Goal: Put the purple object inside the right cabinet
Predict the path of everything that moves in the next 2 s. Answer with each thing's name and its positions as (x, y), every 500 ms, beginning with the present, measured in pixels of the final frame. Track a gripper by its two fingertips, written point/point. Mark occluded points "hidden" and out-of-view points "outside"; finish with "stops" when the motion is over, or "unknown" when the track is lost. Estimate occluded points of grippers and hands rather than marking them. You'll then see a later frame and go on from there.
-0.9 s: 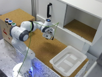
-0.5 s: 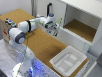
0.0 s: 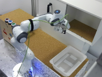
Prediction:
gripper: (65, 29)/(63, 28) (73, 30)/(70, 29) (77, 30)/(74, 29) (79, 31)/(77, 30) (79, 30)/(77, 29)

